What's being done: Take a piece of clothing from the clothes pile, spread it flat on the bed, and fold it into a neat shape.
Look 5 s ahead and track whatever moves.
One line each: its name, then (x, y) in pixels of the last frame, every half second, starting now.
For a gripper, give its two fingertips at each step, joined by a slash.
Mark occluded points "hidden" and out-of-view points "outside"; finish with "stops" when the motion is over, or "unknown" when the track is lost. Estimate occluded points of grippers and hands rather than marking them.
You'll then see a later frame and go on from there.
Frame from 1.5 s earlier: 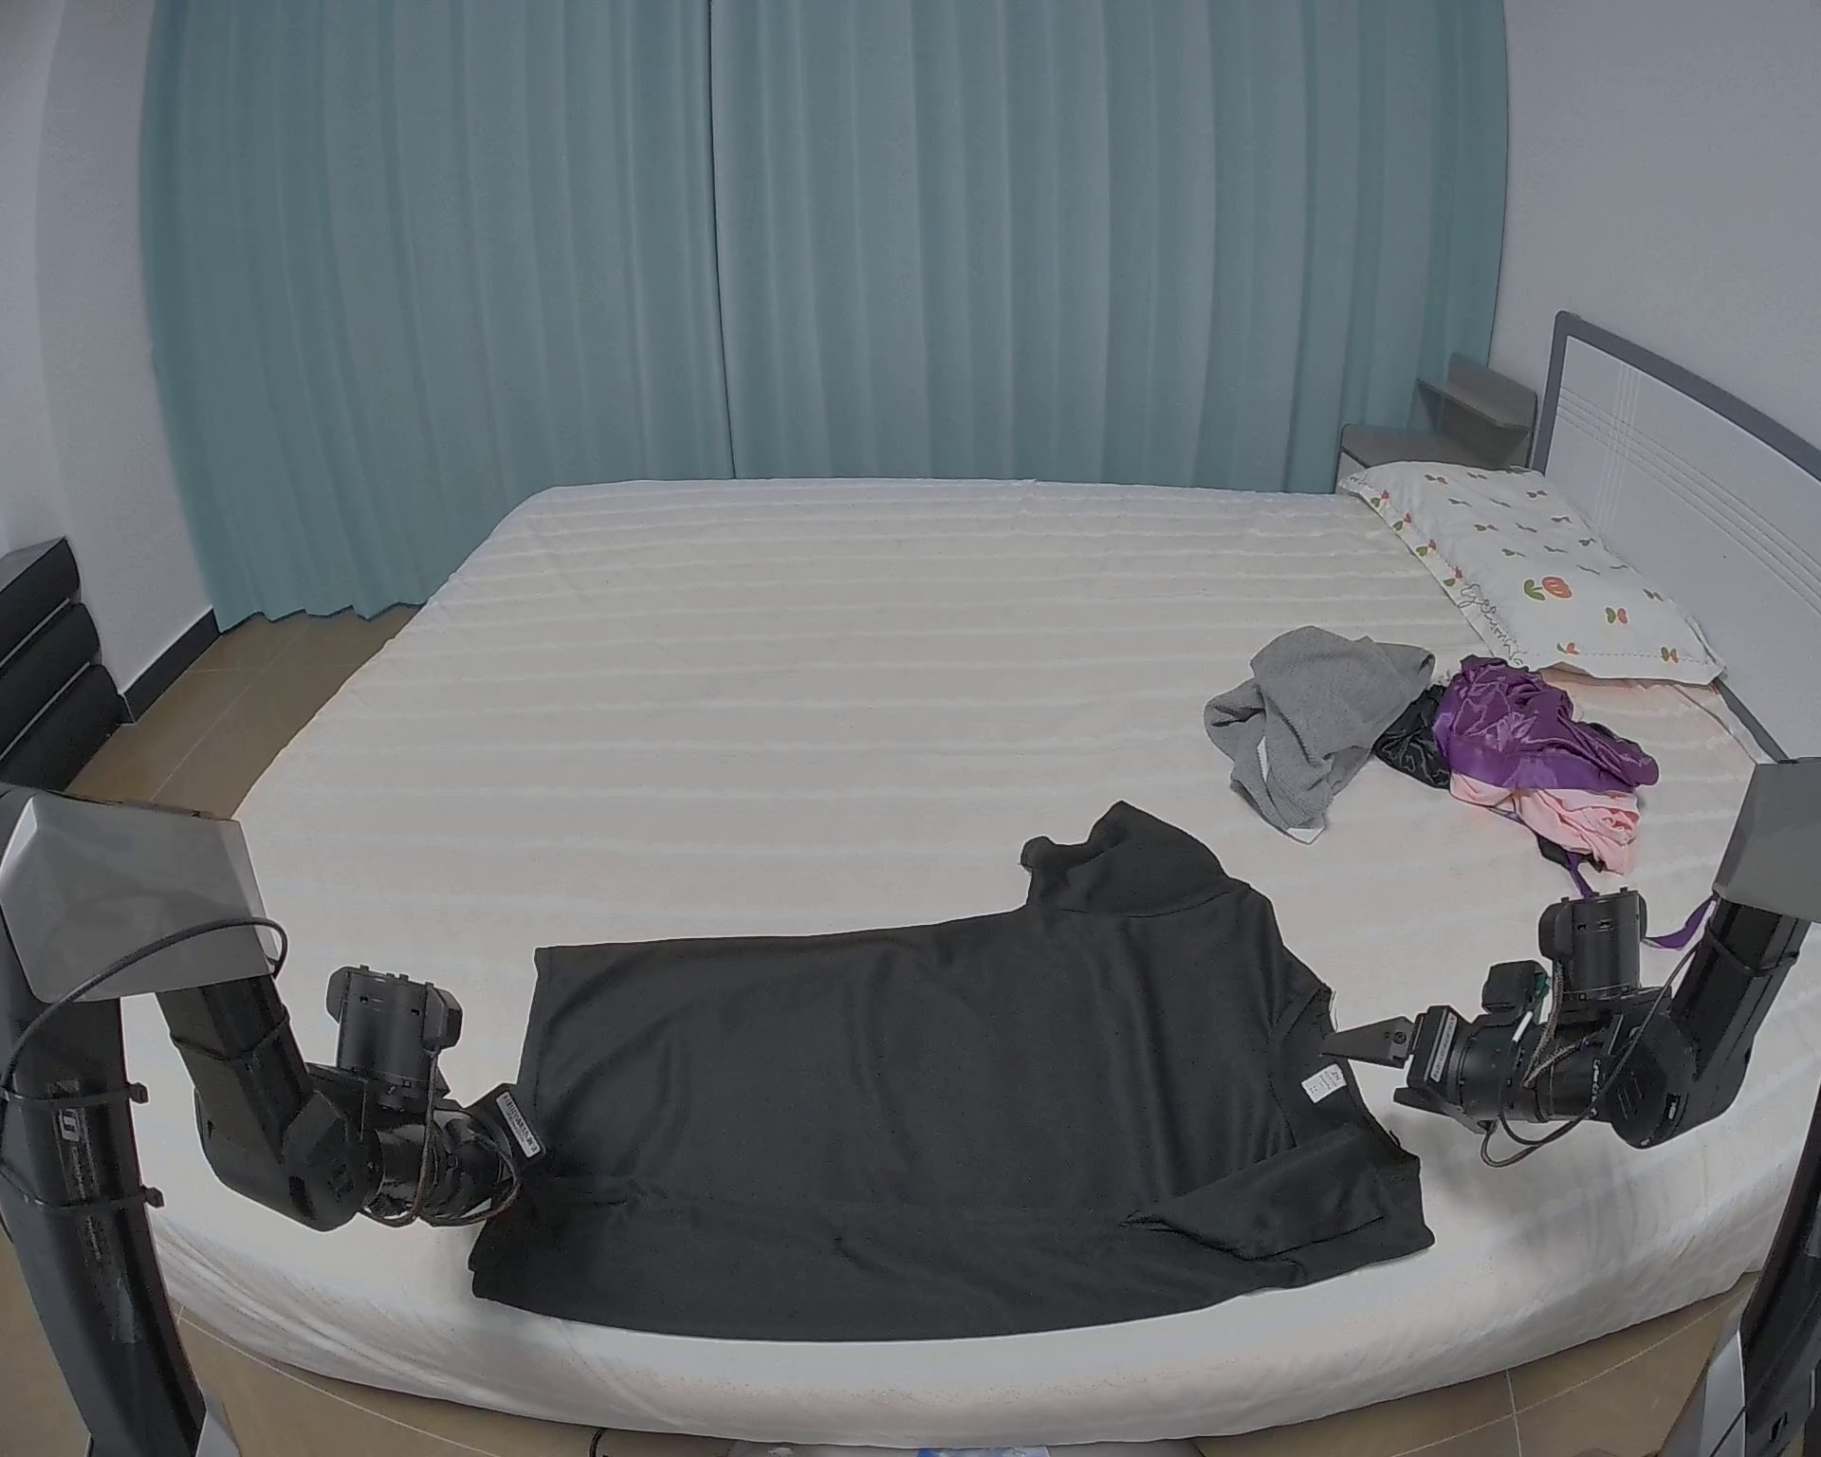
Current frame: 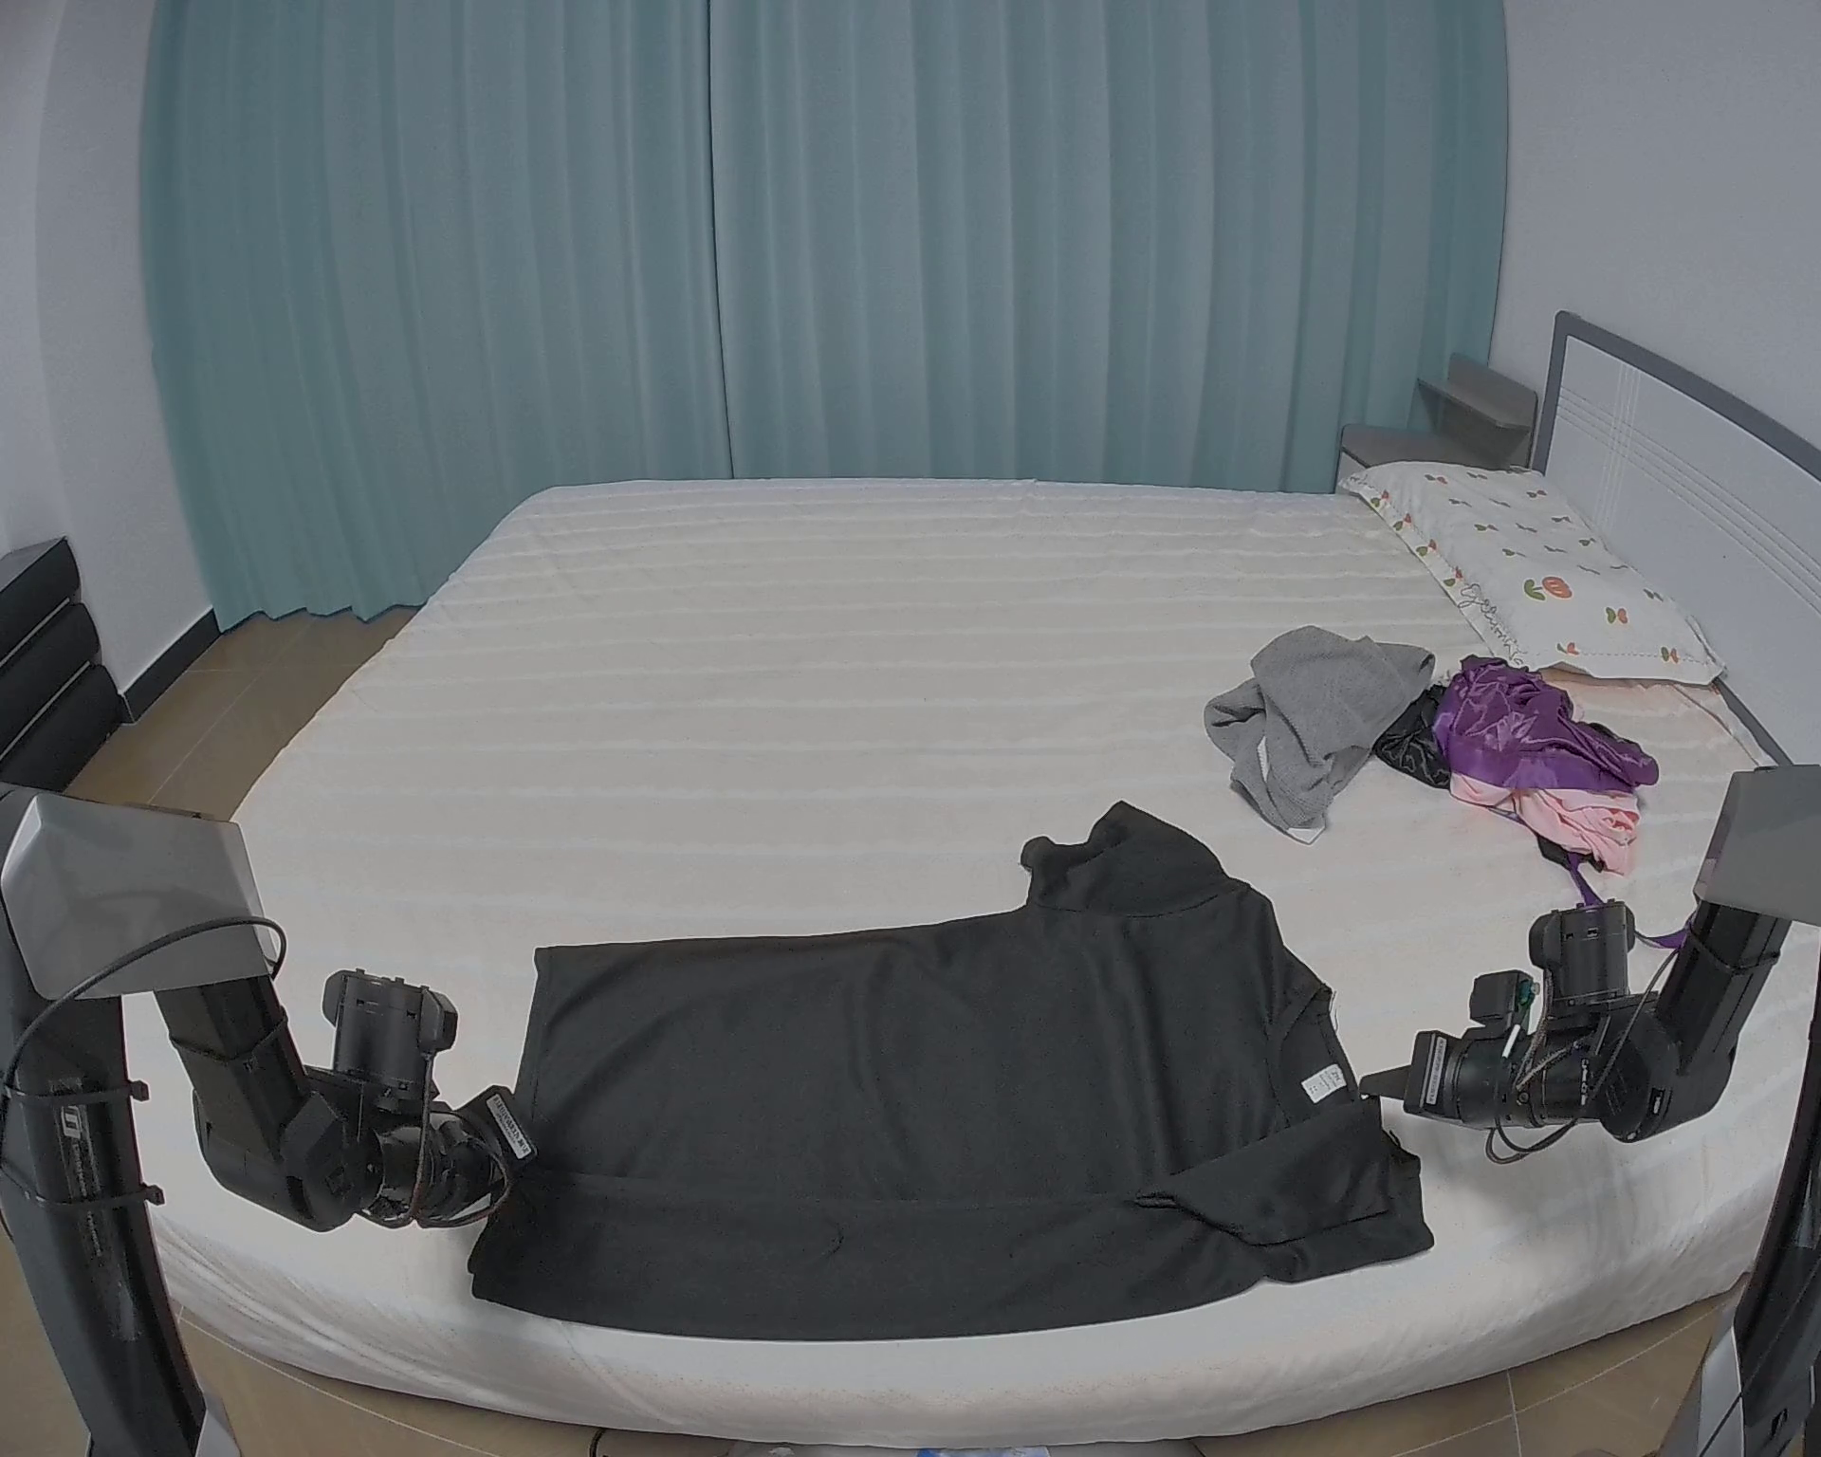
black T-shirt: (959, 1110) (959, 1110) (959, 1110) (959, 1110) (961, 1103) (962, 1101) (962, 1101) (962, 1101) (957, 1074) (953, 1054) (953, 1053)
robot's left gripper: (518, 1159)/(525, 1155) (519, 1158)/(526, 1154) (521, 1156)/(527, 1152) (520, 1156)/(527, 1152) (514, 1158)/(521, 1154) (519, 1157)/(527, 1152) (475, 1176)/(570, 1118) (472, 1151)/(554, 1078) stops
robot's right gripper: (1363, 1087)/(1368, 1088) (1369, 1073)/(1373, 1075) (1300, 1080)/(1372, 1100) (1322, 1117)/(1326, 1118) (1357, 1078)/(1361, 1080) (1340, 1091)/(1345, 1092) (1303, 1069)/(1380, 1107) (1280, 1100)/(1362, 1160) (1262, 1108)/(1337, 1180) (1261, 1063)/(1333, 1140) (1247, 1095)/(1325, 1163)

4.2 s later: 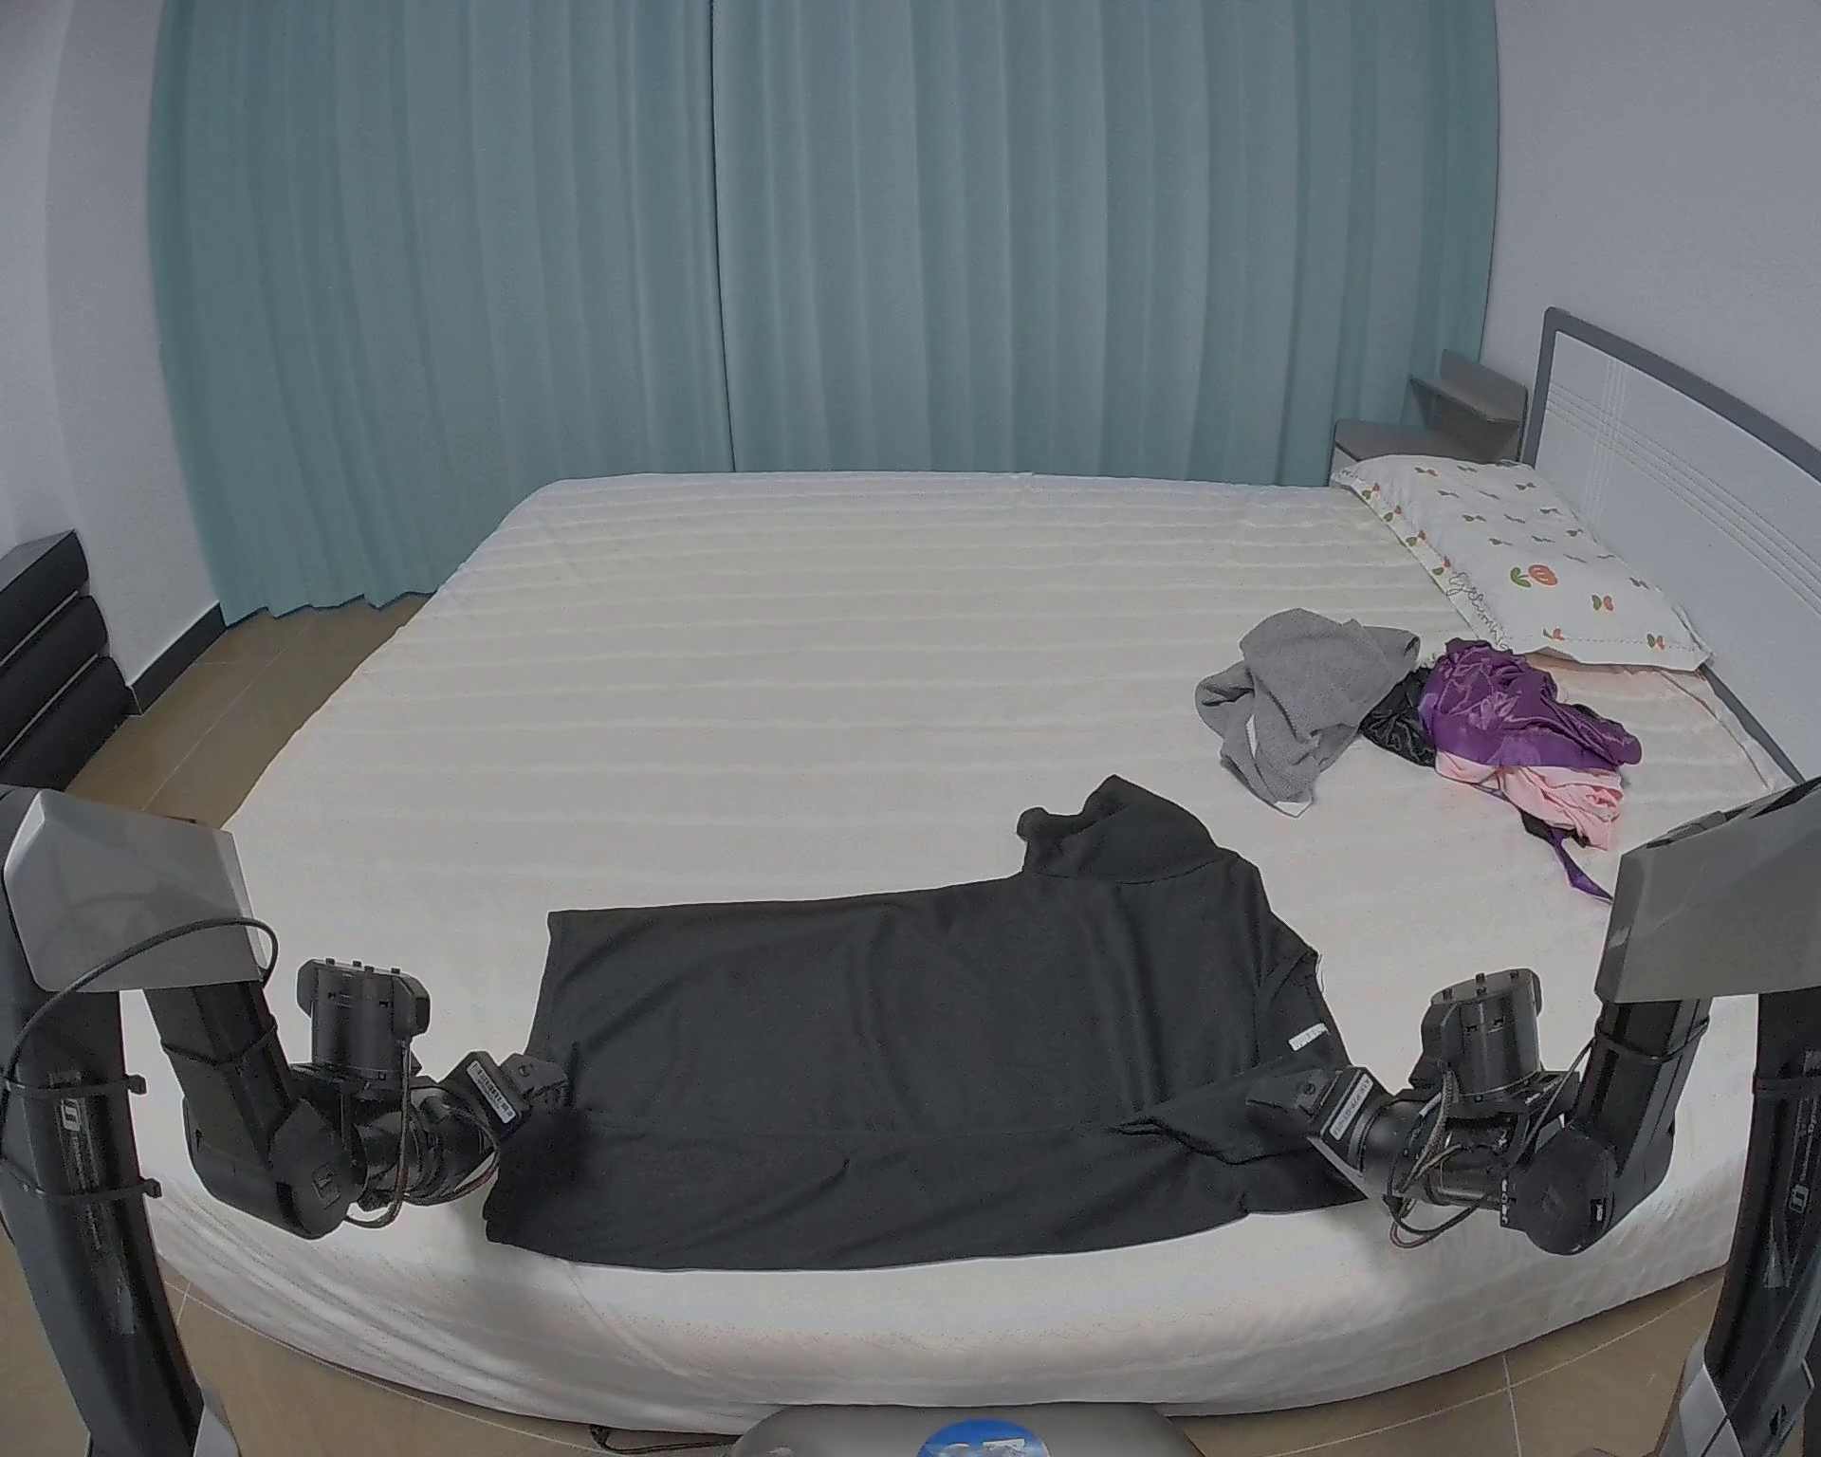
black T-shirt: (953, 1056) (953, 1053) (953, 1053) (953, 1053) (953, 1053) (953, 1053) (955, 1065) (957, 1081) stops
robot's left gripper: (478, 1153)/(557, 1079) (478, 1152)/(556, 1078) (477, 1153)/(556, 1079) (478, 1155)/(558, 1082) (479, 1156)/(559, 1083) (479, 1156)/(559, 1083) (472, 1123)/(543, 1040) (472, 1122)/(543, 1039) (477, 1123)/(548, 1041) (481, 1127)/(552, 1045) (475, 1140)/(555, 1068)
robot's right gripper: (1257, 1096)/(1332, 1168) (1254, 1070)/(1327, 1144) (1250, 1092)/(1323, 1155) (1293, 1111)/(1297, 1115) (1300, 1111)/(1304, 1115) (1275, 1136)/(1343, 1188) (1295, 1065)/(1376, 1139) (1297, 1050)/(1377, 1115) (1296, 1081)/(1375, 1124) (1320, 1115)/(1342, 1125) (1358, 1110)/(1362, 1112)

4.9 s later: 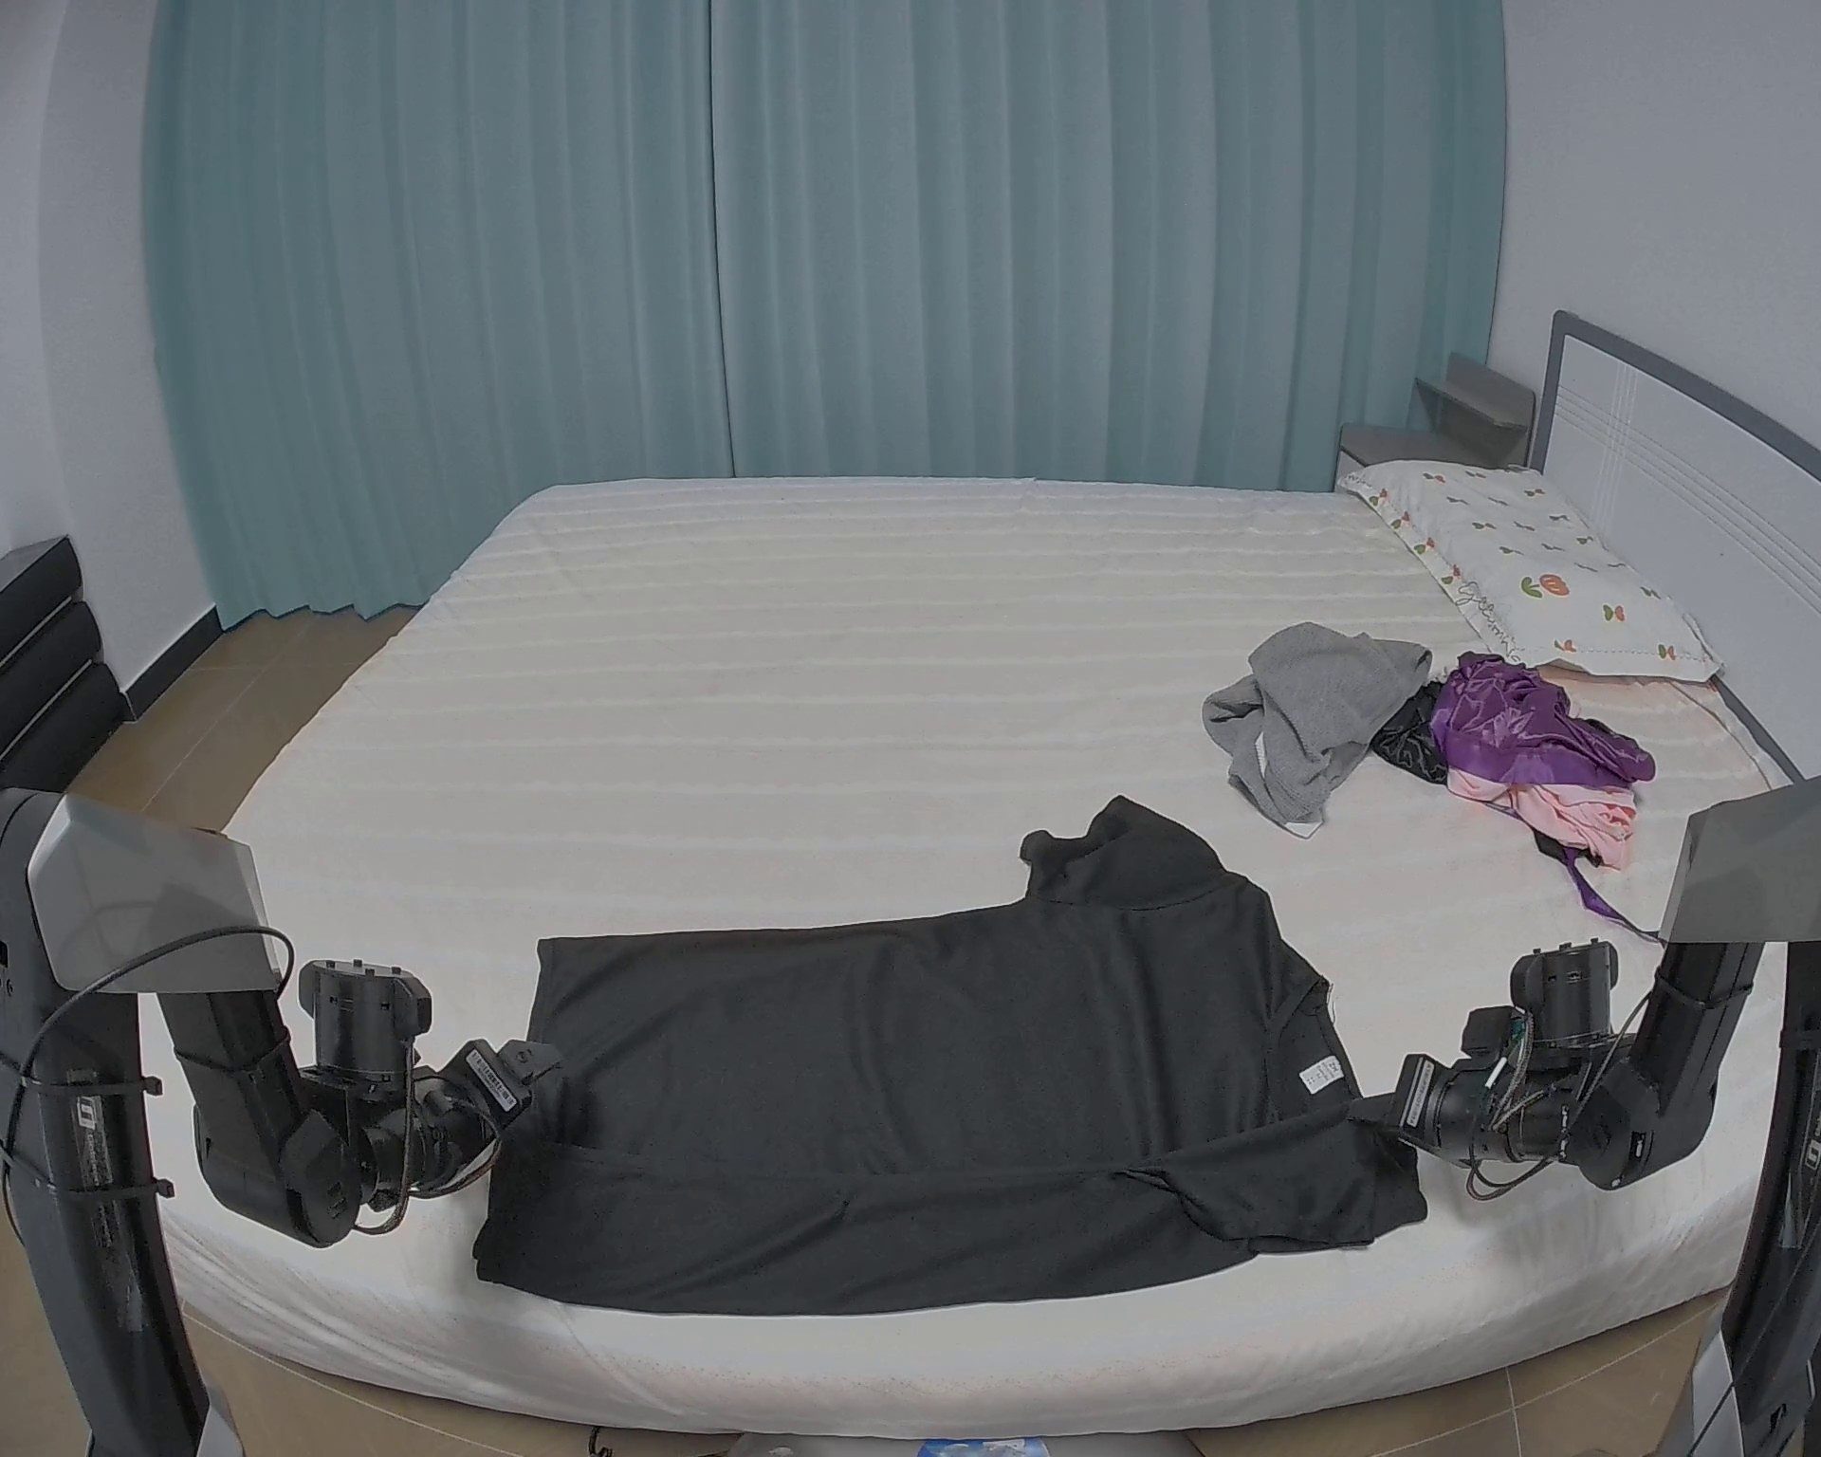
robot's left gripper: (477, 1135)/(554, 1060) (483, 1151)/(569, 1088) (513, 1139)/(518, 1136) (499, 1143)/(504, 1140) (455, 1158)/(542, 1094) (447, 1124)/(526, 1053) (458, 1086)/(537, 1013) (495, 988)/(573, 916) (509, 968)/(588, 908) (548, 954)/(553, 951) (544, 944)/(548, 940)
robot's right gripper: (1354, 1111)/(1358, 1113) (1361, 1110)/(1365, 1112) (1358, 1113)/(1362, 1115) (1347, 1098)/(1354, 1102) (1328, 1050)/(1392, 1107) (1339, 1029)/(1399, 1093) (1331, 1039)/(1393, 1102) (1325, 1049)/(1388, 1111) (1317, 1066)/(1381, 1127) (1317, 1061)/(1381, 1121) (1284, 965)/(1357, 1026)

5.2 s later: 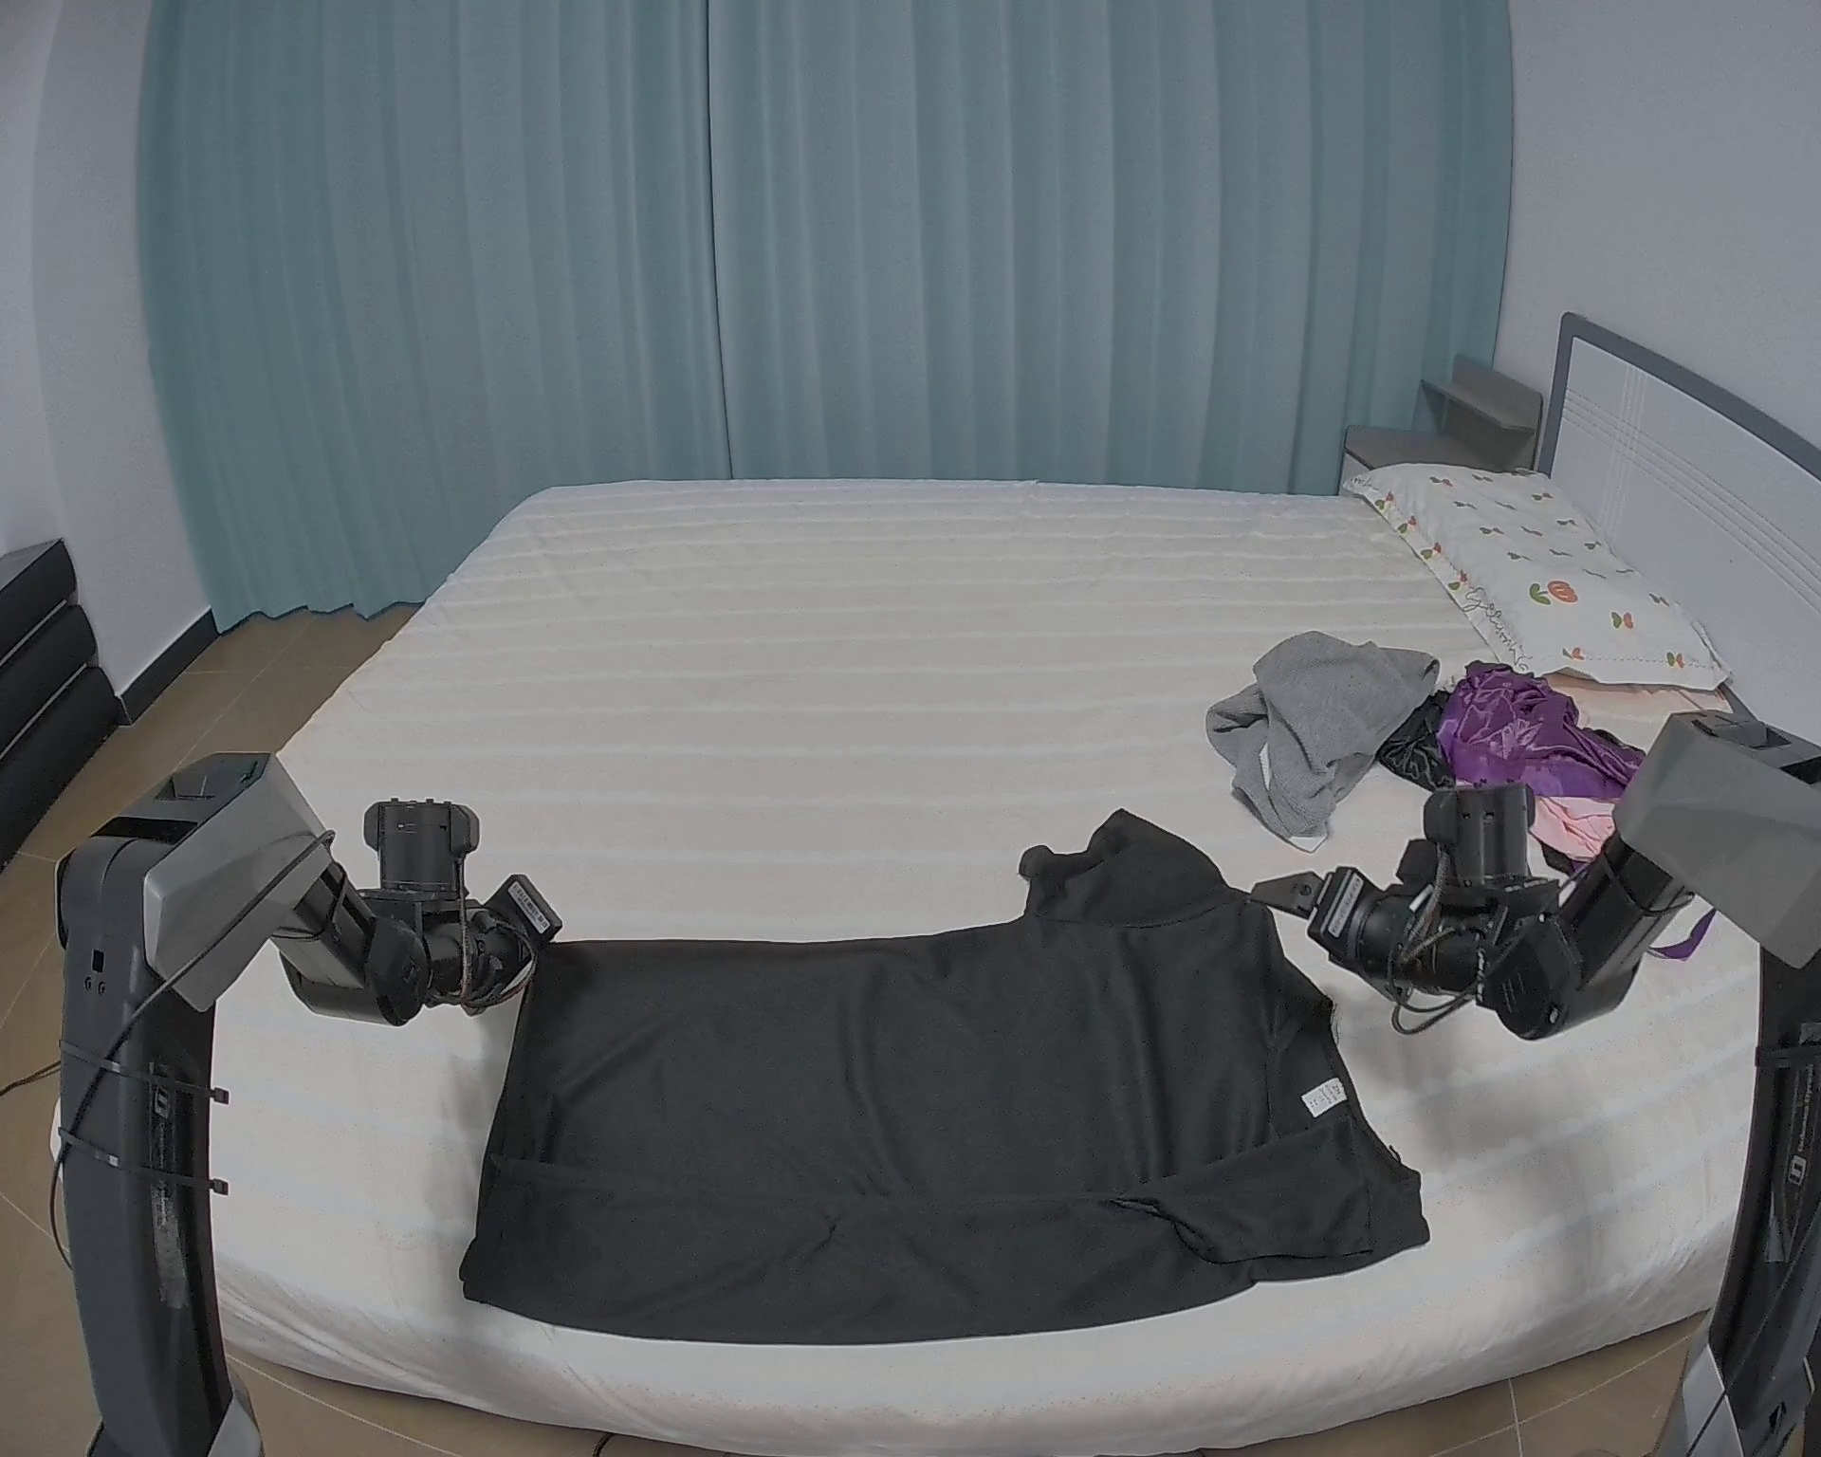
black T-shirt: (953, 1110) (953, 1110) (953, 1110) (953, 1110) (953, 1107) (945, 1101) (937, 1096) (934, 1098) (933, 1115) (933, 1136) (935, 1157)
robot's left gripper: (544, 942)/(548, 937) (543, 946)/(548, 941) (543, 947)/(547, 943) (544, 947)/(548, 943) (539, 941)/(543, 936) (529, 925)/(533, 920) (522, 912)/(526, 907) (507, 902)/(511, 897) (507, 922)/(512, 917) (501, 959)/(506, 955) (486, 988)/(491, 984)
robot's right gripper: (1254, 896)/(1331, 956) (1180, 841)/(1264, 883) (1164, 852)/(1246, 889) (1199, 869)/(1222, 879) (1227, 865)/(1231, 867) (1245, 832)/(1249, 835) (1261, 817)/(1265, 820) (1274, 835)/(1278, 838) (1277, 875)/(1281, 878) (1284, 931)/(1289, 934) (1317, 969)/(1321, 972)

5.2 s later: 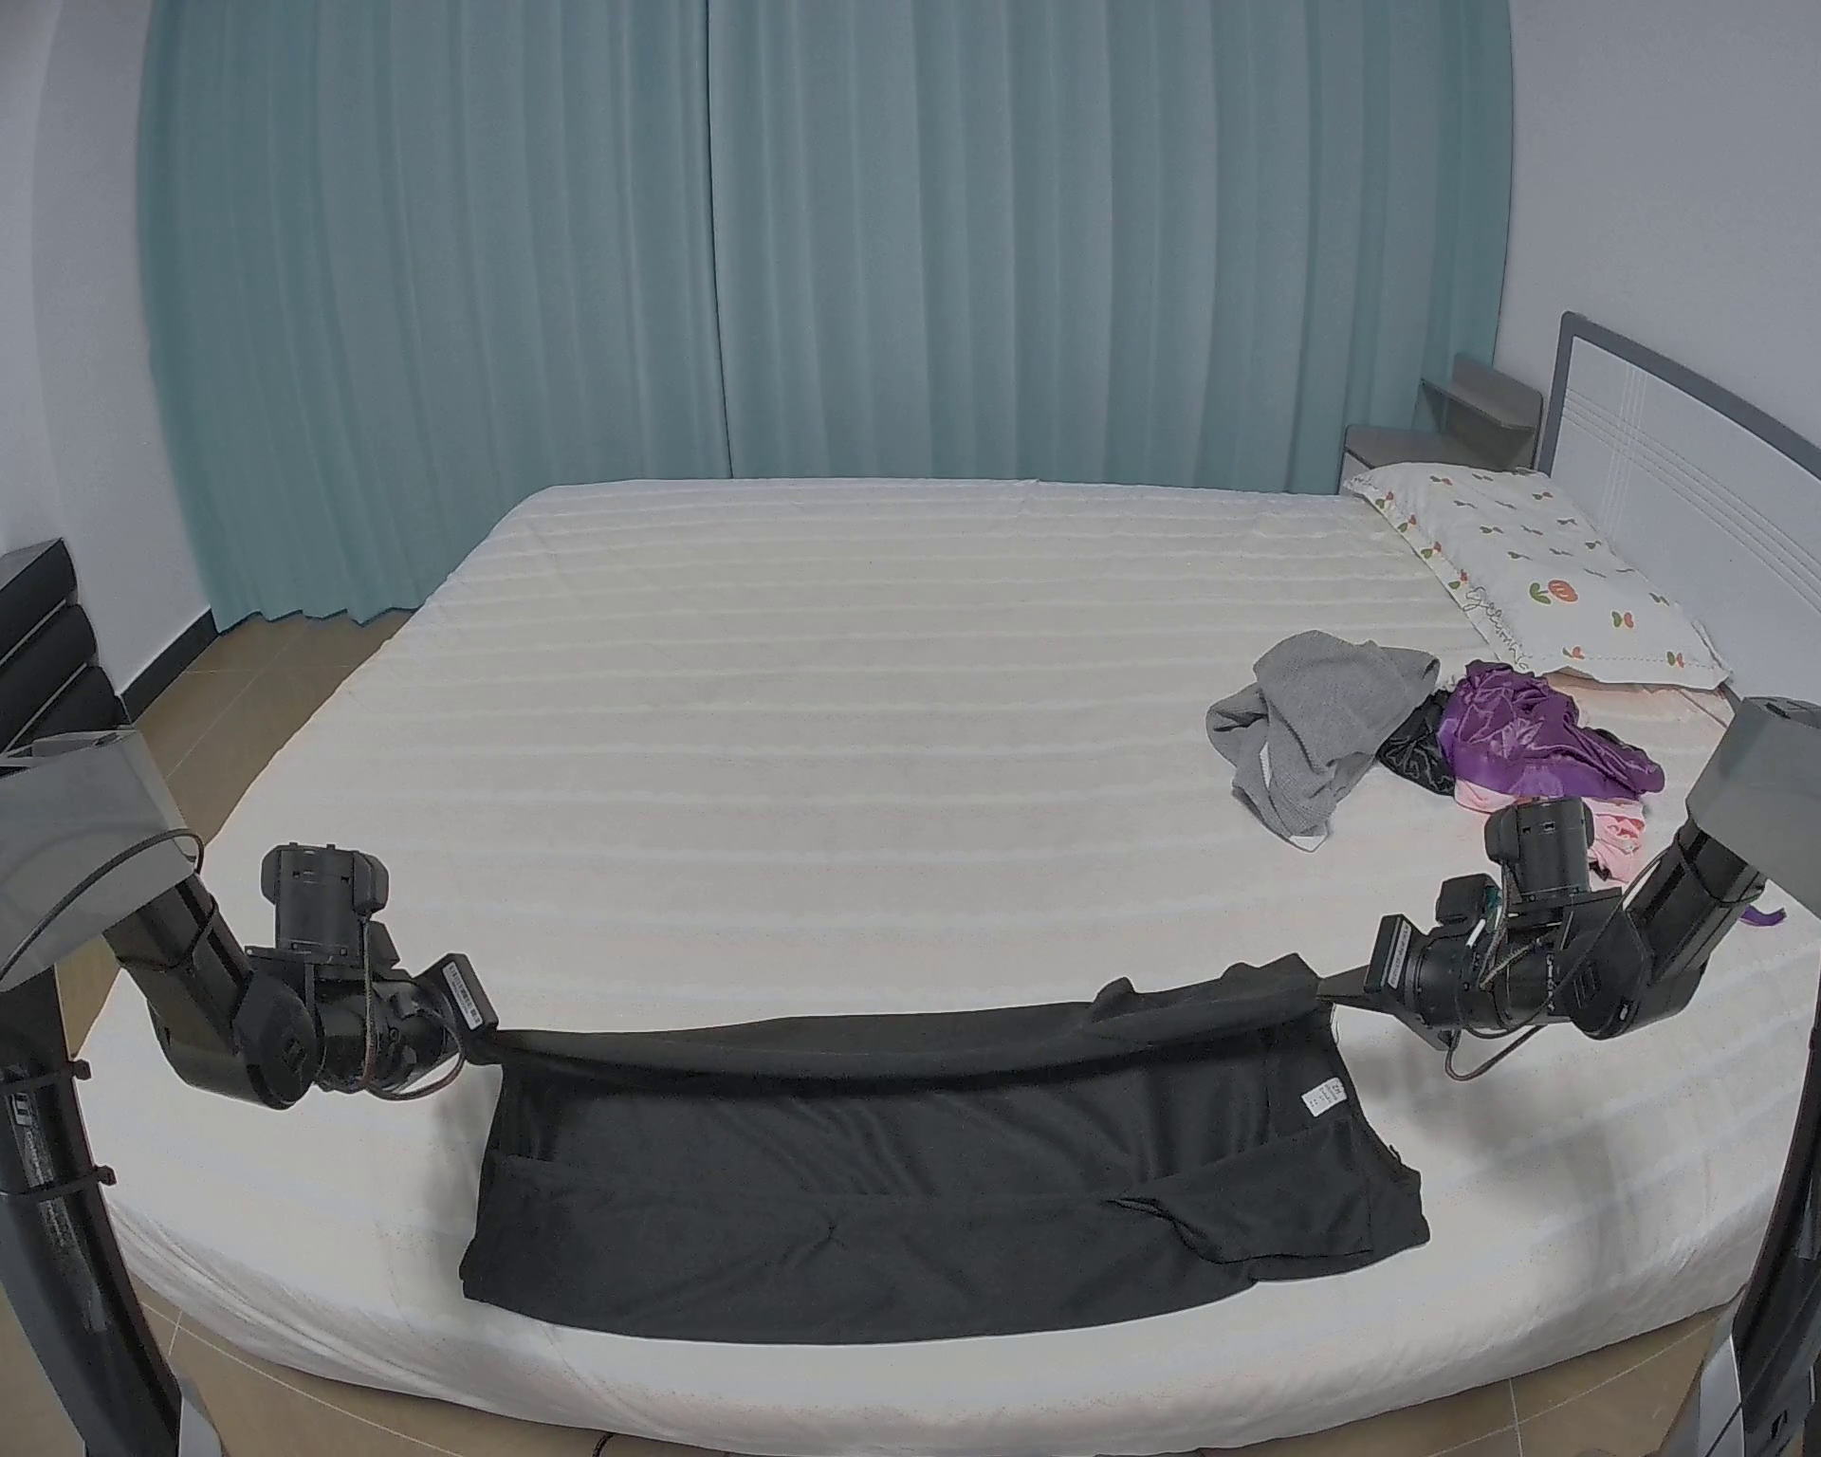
robot's left gripper: (483, 1024)/(489, 1020) (484, 1084)/(490, 1081) (489, 1118)/(495, 1114) (475, 1147)/(527, 1117) (447, 1142)/(536, 1085) stops
robot's right gripper: (1323, 991)/(1327, 994) (1329, 1067)/(1333, 1070) (1338, 1112)/(1342, 1114) (1301, 1095)/(1362, 1116) (1251, 1055)/(1333, 1081) (1291, 1097)/(1297, 1098) (1302, 1087)/(1311, 1088) (1231, 1022)/(1315, 1047) (1258, 1033)/(1265, 1035) (1244, 988)/(1249, 989) (1186, 955)/(1277, 971)

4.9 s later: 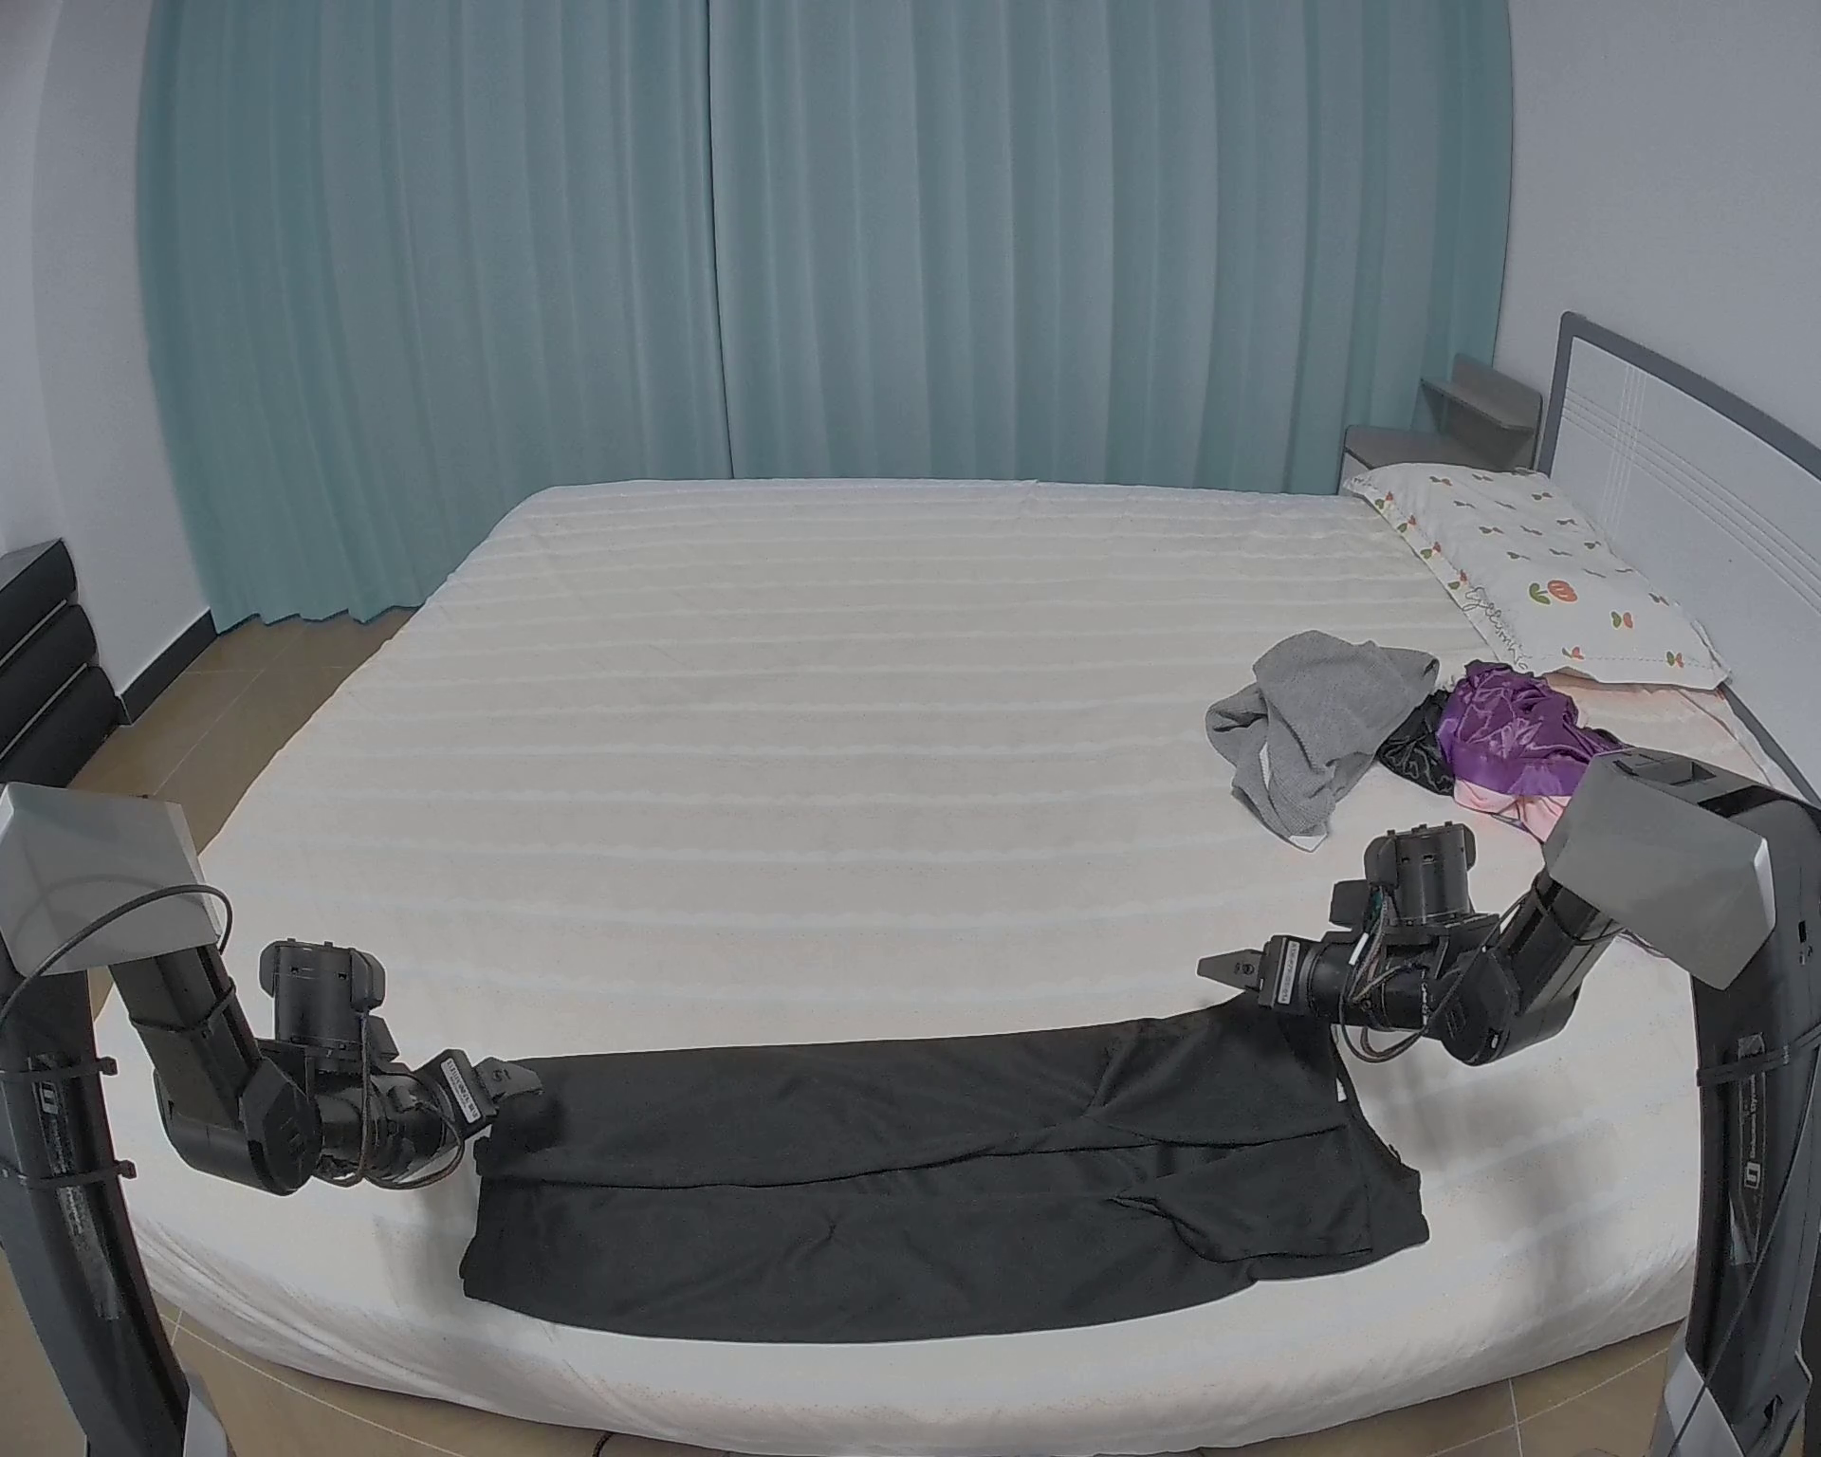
robot's left gripper: (446, 1141)/(534, 1086) (447, 1140)/(534, 1085) (448, 1139)/(535, 1083) (448, 1140)/(536, 1085) (448, 1141)/(536, 1085) (449, 1143)/(536, 1087) (449, 1144)/(536, 1088) (450, 1140)/(536, 1082) (466, 1083)/(550, 1019) (498, 1047)/(503, 1044) (474, 1024)/(478, 1020)
robot's right gripper: (1203, 969)/(1289, 986) (1081, 994)/(1185, 995) (1100, 1040)/(1136, 1035) (1091, 1015)/(1097, 1014) (1069, 978)/(1174, 986) (1184, 965)/(1277, 989) (1238, 996)/(1243, 997) (1218, 987)/(1276, 1006) (1260, 946)/(1339, 1002) (1271, 971)/(1346, 1027) (1276, 976)/(1351, 1032)

